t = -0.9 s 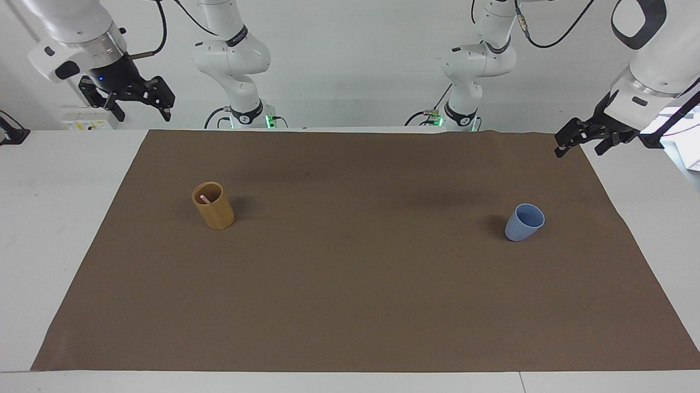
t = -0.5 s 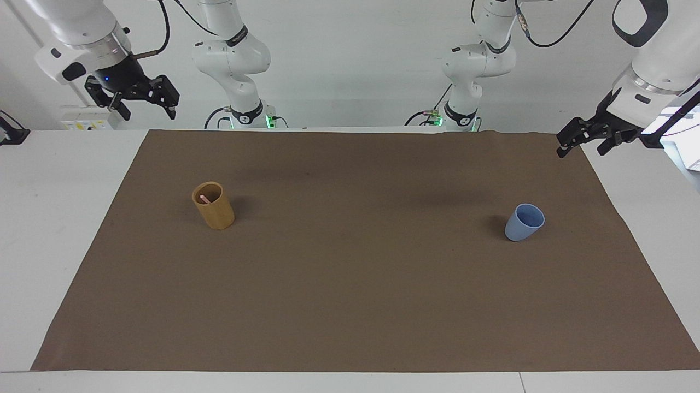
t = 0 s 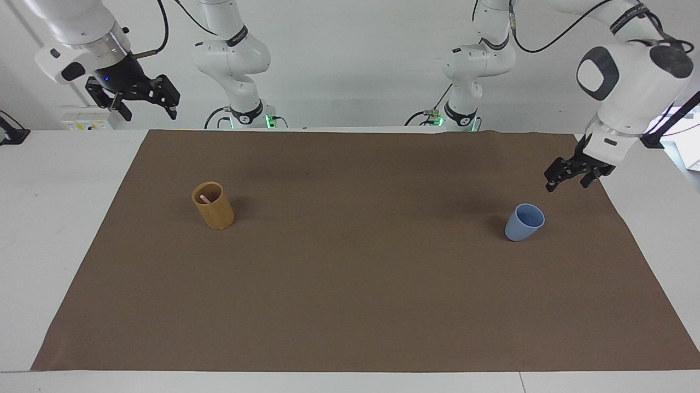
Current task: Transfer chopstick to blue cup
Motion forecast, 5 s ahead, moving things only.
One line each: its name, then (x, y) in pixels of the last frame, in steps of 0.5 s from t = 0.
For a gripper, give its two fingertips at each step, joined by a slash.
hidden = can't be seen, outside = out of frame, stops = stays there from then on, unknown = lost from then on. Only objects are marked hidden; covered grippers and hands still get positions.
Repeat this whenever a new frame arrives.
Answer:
blue cup: (524, 222) (524, 222) (516, 222) (478, 222) (421, 209) (395, 203) stops
robot's left gripper: (551, 189)/(584, 185) (534, 213)/(562, 208) (540, 216)/(544, 216) (474, 218)/(476, 218) (404, 196)/(405, 196) (408, 194)/(428, 189) (525, 158)/(559, 148) (555, 156)/(591, 148) stops
robot's right gripper: (131, 118)/(173, 117) (131, 118)/(173, 117) (131, 118)/(173, 117) (131, 118)/(173, 117) (131, 118)/(173, 117) (131, 118)/(173, 117) (136, 140)/(178, 138) (176, 189)/(213, 178) (184, 205)/(219, 194) (195, 213)/(221, 203) (196, 209)/(215, 202)

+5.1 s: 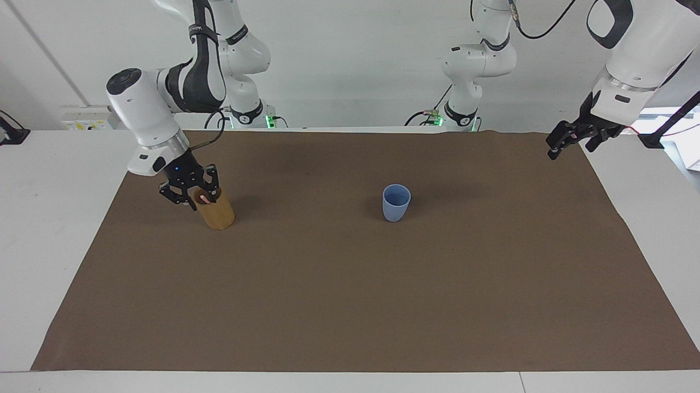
pink chopstick: (212, 209) (210, 207) (200, 186) (234, 122) (355, 139) (382, 168) (393, 194) (395, 206) stops
robot's right gripper: (196, 209)/(214, 202) (203, 207)/(211, 203) (187, 188)/(190, 187) (225, 119)/(229, 117) (355, 142)/(358, 141) (391, 177)/(394, 176) (387, 185)/(392, 183) (368, 185)/(392, 178) (212, 163)/(255, 159) (123, 132)/(167, 130) (126, 130)/(169, 128)

